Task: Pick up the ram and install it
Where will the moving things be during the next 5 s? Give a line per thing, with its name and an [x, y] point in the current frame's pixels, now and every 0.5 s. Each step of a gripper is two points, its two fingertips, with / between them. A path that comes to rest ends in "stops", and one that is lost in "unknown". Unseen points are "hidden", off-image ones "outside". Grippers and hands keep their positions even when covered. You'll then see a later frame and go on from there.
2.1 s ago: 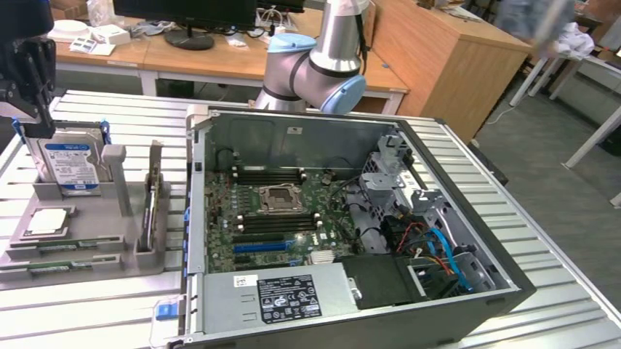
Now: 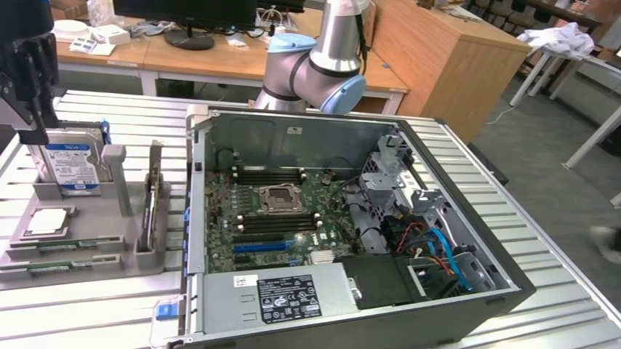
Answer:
gripper: [48, 127]/[39, 141] [48, 125]/[38, 142] [47, 127]/[36, 145] [46, 130]/[35, 147] [45, 131]/[34, 149] [45, 131]/[34, 149] [45, 133]/[34, 150] [47, 137]/[36, 154] [49, 141]/[38, 159] [50, 146]/[40, 164] [52, 150]/[42, 168]

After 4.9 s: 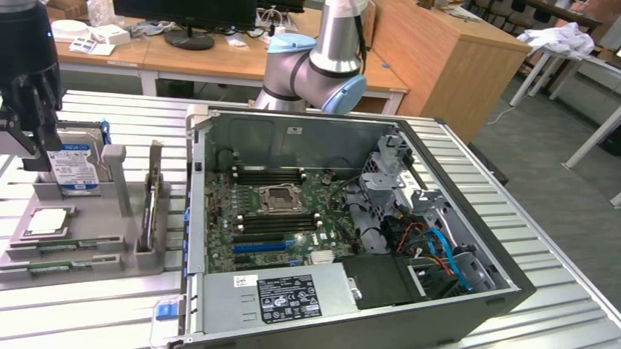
gripper: [52, 149]/[41, 167] [53, 153]/[43, 171] [54, 157]/[44, 175] [55, 161]/[46, 179] [57, 164]/[47, 182] [58, 167]/[48, 185] [60, 173]/[51, 192] [61, 175]/[52, 193] [61, 177]/[53, 195] stops

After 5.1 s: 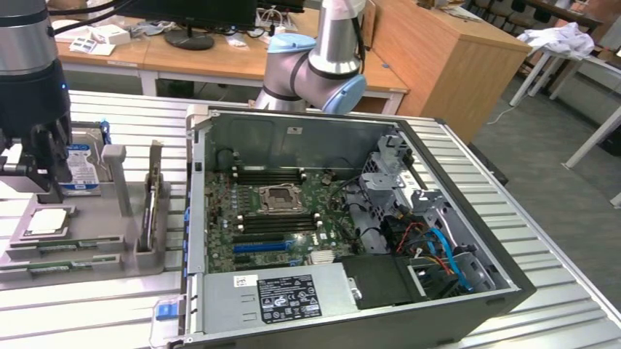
gripper: [62, 182]/[53, 200] [62, 182]/[53, 200] [61, 183]/[52, 202] [60, 186]/[51, 205] [59, 189]/[50, 208] [58, 191]/[49, 211] [58, 191]/[49, 211] [59, 194]/[50, 213] [60, 198]/[52, 217] [62, 202]/[53, 222] [64, 206]/[55, 226]

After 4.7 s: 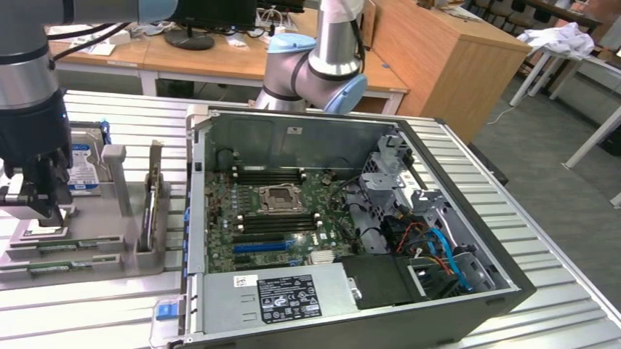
gripper: [63, 204]/[54, 223] [64, 208]/[56, 228] [66, 212]/[58, 231] [66, 213]/[58, 233] [65, 215]/[57, 235] [64, 219]/[55, 239] [63, 221]/[54, 241] [64, 222]/[55, 243] [65, 226]/[57, 247] [67, 230]/[59, 251] [68, 234]/[61, 255]

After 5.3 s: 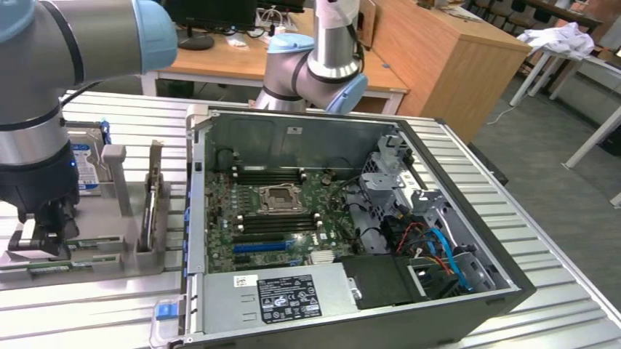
gripper: [69, 236]/[61, 257] [71, 239]/[63, 260] [72, 242]/[64, 263] [73, 245]/[66, 265] [73, 246]/[66, 267] [73, 246]/[66, 267] [73, 249]/[67, 264] [73, 249]/[68, 264] stops

